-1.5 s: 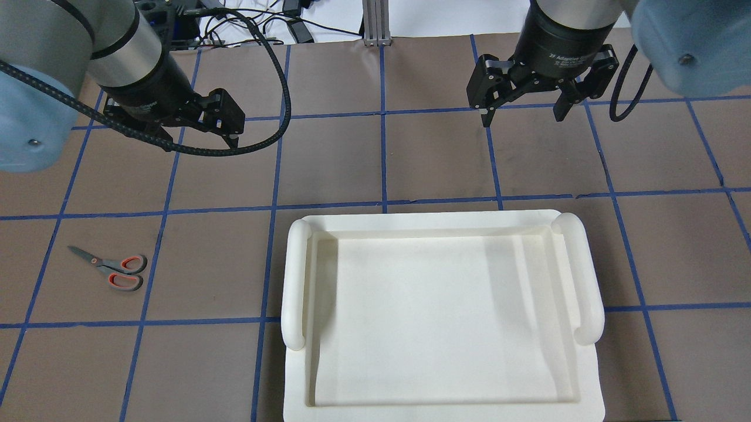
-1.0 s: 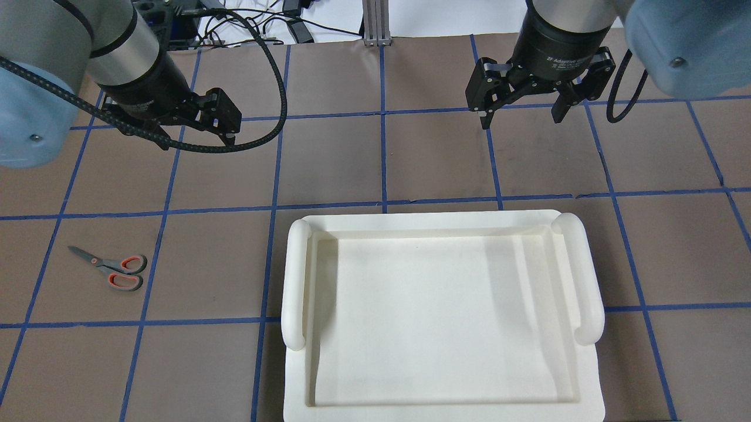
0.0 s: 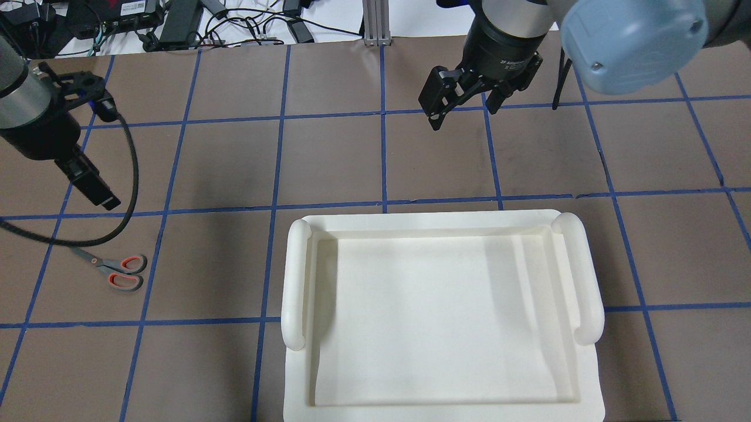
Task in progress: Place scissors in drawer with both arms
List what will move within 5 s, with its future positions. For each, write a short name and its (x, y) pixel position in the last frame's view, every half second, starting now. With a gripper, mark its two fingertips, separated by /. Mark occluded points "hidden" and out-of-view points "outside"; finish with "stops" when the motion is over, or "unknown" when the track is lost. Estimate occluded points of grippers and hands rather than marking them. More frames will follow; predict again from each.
wooden drawer with white handle: hidden hidden hidden hidden hidden hidden hidden hidden (418, 271) (416, 261) (414, 247)
robot's left gripper: (91, 175)/(115, 206) (66, 211)/(58, 252) (71, 217)/(47, 258) (90, 226)/(65, 264) (104, 244)/(82, 282) (115, 248)/(92, 285) (115, 247)/(91, 283) (116, 247)/(93, 281) (114, 244)/(92, 277) stops
robot's right gripper: (435, 125)/(487, 110) (412, 159)/(446, 127) (414, 195)/(432, 156) (423, 208)/(419, 171) (424, 220)/(416, 188) (422, 231)/(414, 201) (424, 241)/(415, 212) (423, 236)/(414, 213) (419, 225)/(412, 204) (413, 207)/(407, 188) (412, 192)/(406, 174)

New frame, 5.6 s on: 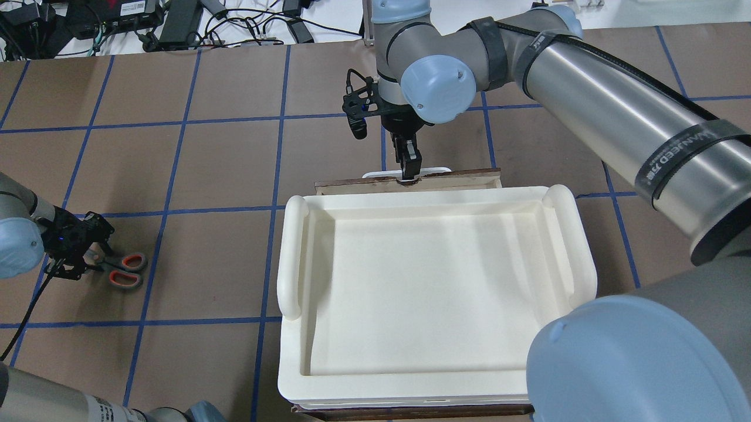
orange-handled scissors: (115, 267) (114, 264) (112, 259) (104, 249) (90, 227) (101, 202) (133, 177) (165, 152) (228, 146) (287, 150) (338, 156)
wooden drawer with white handle: (412, 233) (412, 224) (412, 215) (412, 208) stops
cabinet with white tray top: (435, 295) (437, 295) (439, 299) (441, 309) (441, 316) stops
robot's left gripper: (113, 253)/(101, 270) (108, 252)/(99, 265) (105, 251)/(98, 261) (94, 239)/(87, 249) (81, 217)/(74, 227) (78, 196)/(72, 207) (101, 166)/(96, 178) (148, 151)/(145, 163) (210, 147)/(210, 159) (270, 152)/(272, 164) (319, 159)/(322, 171)
robot's right gripper: (409, 180)/(403, 161) (410, 169)/(404, 151) (410, 162)/(405, 143) (408, 153)/(402, 133) (410, 152)/(402, 123) (412, 140)/(402, 104) (416, 126)/(409, 83) (436, 152)/(445, 101) (455, 157)/(495, 116) (483, 140)/(542, 119) (497, 140)/(564, 131)

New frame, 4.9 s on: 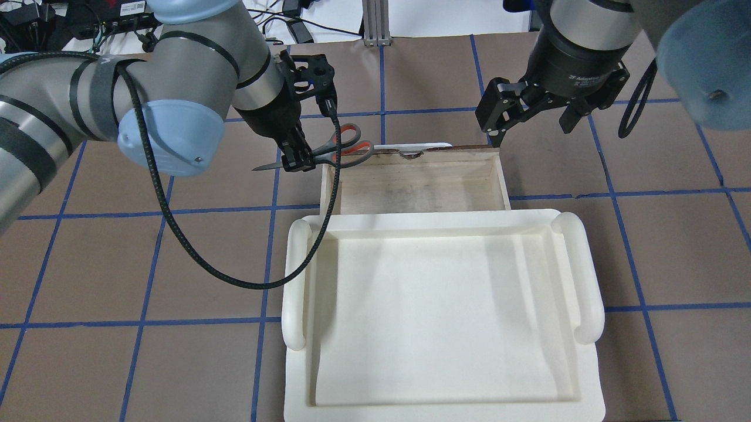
orange-handled scissors: (327, 154) (368, 169) (396, 187) (417, 201) (420, 208) stops
robot's left gripper: (308, 156)/(311, 168) (356, 171)/(359, 183) (385, 189)/(388, 201) (397, 205)/(401, 217) (398, 213)/(402, 225) (397, 204)/(404, 229) (373, 165)/(383, 196) (304, 118)/(324, 144) (232, 109)/(267, 123) (176, 126)/(227, 133) (154, 147)/(218, 147)
robot's right gripper: (496, 140)/(561, 128) (500, 139)/(569, 134) (502, 138)/(571, 133) (502, 140)/(572, 136) (503, 140)/(572, 136) (506, 140)/(575, 135) (505, 141)/(575, 136) (496, 155)/(562, 151) (498, 154)/(565, 151) (507, 144)/(575, 148) (518, 142)/(586, 146)

